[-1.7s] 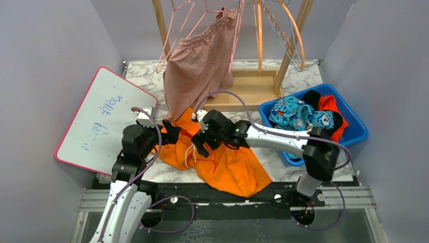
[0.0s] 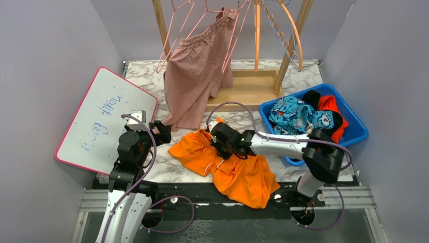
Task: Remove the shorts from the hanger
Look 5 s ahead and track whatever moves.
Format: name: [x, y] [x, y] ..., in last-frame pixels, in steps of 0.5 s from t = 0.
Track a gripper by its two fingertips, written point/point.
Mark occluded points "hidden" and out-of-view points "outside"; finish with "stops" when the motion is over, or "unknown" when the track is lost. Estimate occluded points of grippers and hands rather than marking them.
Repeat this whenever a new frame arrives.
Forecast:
orange shorts: [227, 165] [232, 144] [263, 133] [283, 129] [293, 127] [284, 131] [259, 132] [269, 128] [285, 125] [298, 125] [311, 125]
robot's right gripper: [220, 153]/[220, 153] [236, 128]/[237, 127] [273, 118]/[274, 118] [299, 115]/[300, 115] [304, 107]/[305, 107] [287, 116]/[288, 116] [257, 117]/[258, 117] [276, 110]/[277, 110] [317, 95]/[318, 95] [362, 64]/[364, 64] [309, 119]/[310, 119]

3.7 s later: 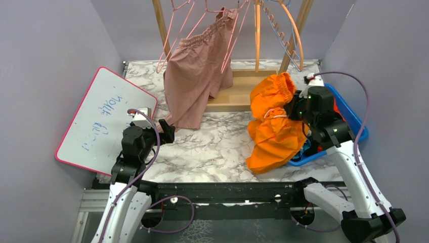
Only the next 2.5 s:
orange shorts: [276, 126] [289, 125] [302, 125] [311, 125] [310, 126] [308, 127]
robot's right gripper: [288, 106]/[289, 106] [332, 80]/[334, 81] [353, 75]/[354, 76] [304, 123]/[305, 124] [304, 108]/[317, 118] [301, 91]/[318, 100]

